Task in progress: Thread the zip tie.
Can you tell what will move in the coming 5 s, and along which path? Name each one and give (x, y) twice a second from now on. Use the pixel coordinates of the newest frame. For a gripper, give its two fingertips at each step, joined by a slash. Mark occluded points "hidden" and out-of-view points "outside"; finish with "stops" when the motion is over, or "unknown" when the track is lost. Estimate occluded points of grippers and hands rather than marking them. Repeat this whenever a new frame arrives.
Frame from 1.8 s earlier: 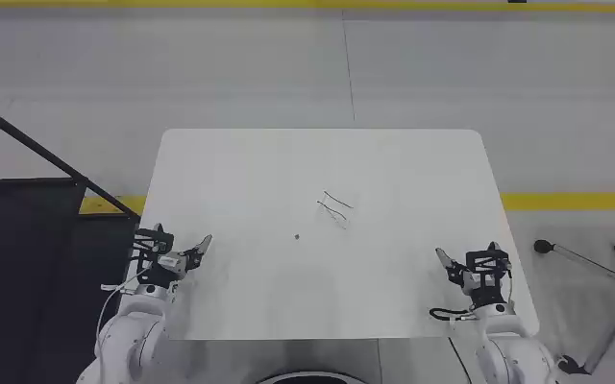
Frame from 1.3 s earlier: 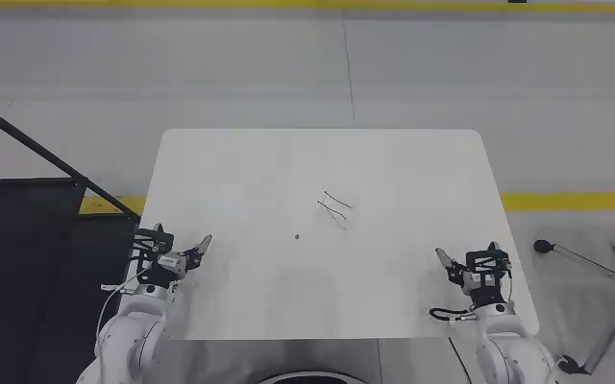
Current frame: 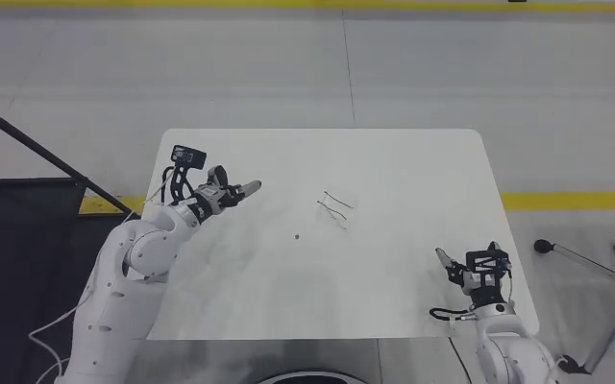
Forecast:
robot's left gripper: (220, 172)/(261, 185) (228, 172)/(267, 182) (257, 170)/(285, 171) (284, 179)/(309, 185) (287, 182)/(314, 186) (310, 187)/(326, 190) (315, 187)/(330, 190) (321, 189)/(333, 192) (324, 190)/(332, 191) (327, 188)/(330, 189) (329, 180)/(329, 180)

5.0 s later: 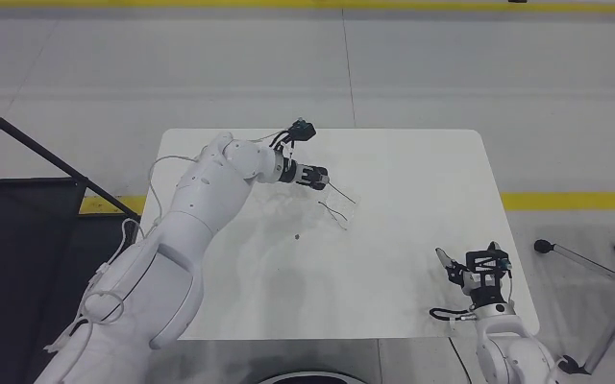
black zip tie: (340, 192) (350, 188) (360, 185) (372, 188) (379, 198) (382, 202) (382, 204) (383, 204) (386, 205) (393, 198) (402, 191)
robot's left gripper: (329, 180)/(329, 180) (342, 171)/(342, 171) (345, 171)/(345, 171) (361, 174)/(361, 174) (368, 183)/(368, 183) (370, 188)/(371, 188) (372, 189)/(372, 190) (372, 189)/(372, 190) (373, 189)/(374, 190) (365, 164)/(386, 175) (366, 165)/(386, 176)
robot's right gripper: (434, 250)/(495, 245) (413, 233)/(469, 225) (409, 226)/(460, 217) (391, 222)/(415, 227) (395, 210)/(402, 220) (388, 206)/(391, 211) (389, 207)/(390, 208) (389, 208)/(390, 210) (390, 210)/(390, 210) (406, 199)/(406, 199) (405, 197)/(405, 197)

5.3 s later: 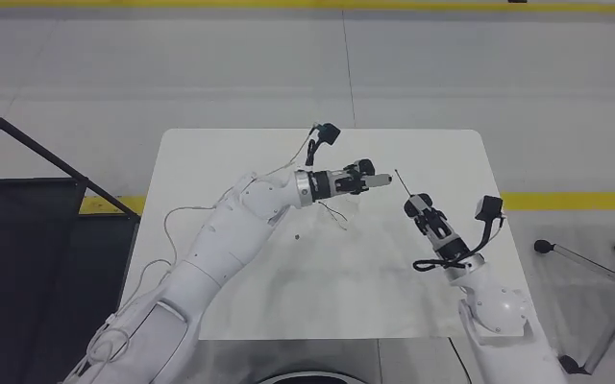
black zip tie: (406, 189) (404, 185) (403, 188) (400, 188) (400, 188) (373, 168) (342, 166) (310, 164) (275, 176) (260, 175) (233, 180)
robot's left gripper: (371, 169)/(390, 180) (383, 177)/(396, 183) (397, 180)/(404, 178) (401, 179)/(405, 178) (404, 180)/(404, 179) (374, 159)/(374, 159) (335, 160)/(336, 160) (308, 154)/(308, 154) (273, 168)/(273, 168) (250, 167)/(250, 167) (227, 172)/(227, 172)
robot's right gripper: (412, 194)/(412, 194) (409, 190)/(409, 191) (408, 193)/(408, 193) (405, 194)/(405, 194) (406, 194)/(406, 194) (412, 185)/(416, 196) (409, 185)/(421, 195) (361, 187)/(396, 184) (337, 195)/(381, 181) (296, 207)/(345, 183) (288, 203)/(338, 183)

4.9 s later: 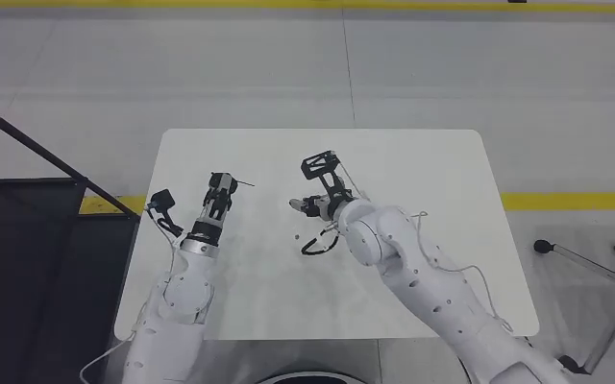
black zip tie: (233, 180) (233, 180) (232, 180) (230, 180) (230, 180) (230, 180) (230, 180) (239, 180) (253, 182) (277, 187) (302, 192)
robot's left gripper: (227, 172)/(227, 172) (227, 172)/(227, 172) (226, 173)/(226, 173) (224, 172)/(224, 172) (224, 172)/(224, 172) (224, 172)/(224, 172) (224, 172)/(224, 172) (224, 172)/(224, 172) (253, 174)/(253, 174) (296, 182)/(297, 182) (306, 184)/(306, 184)
robot's right gripper: (289, 203)/(338, 183) (291, 204)/(343, 184) (303, 197)/(331, 185) (309, 202)/(331, 191) (307, 204)/(329, 194) (311, 204)/(329, 196) (319, 196)/(321, 195) (319, 184)/(319, 184) (322, 158)/(322, 158) (320, 165)/(320, 165) (330, 167)/(331, 167)

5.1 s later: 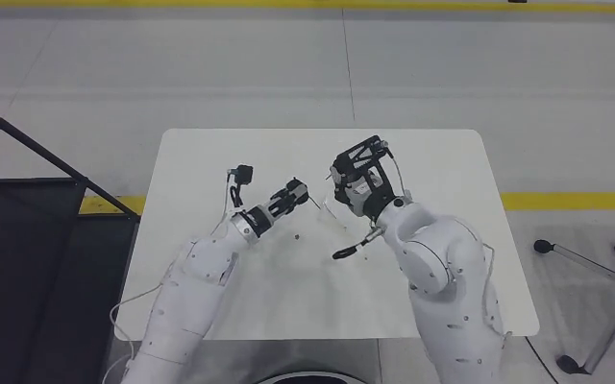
black zip tie: (307, 193) (320, 201) (326, 212) stops
bent black zip tie: (341, 168) (339, 167) (334, 184) (341, 187) stops
robot's left gripper: (306, 185)/(307, 185) (322, 192)/(322, 191) (332, 203)/(332, 203) stops
robot's right gripper: (330, 167)/(331, 167) (328, 165)/(328, 165) (321, 188)/(321, 187) (326, 190)/(326, 190) stops

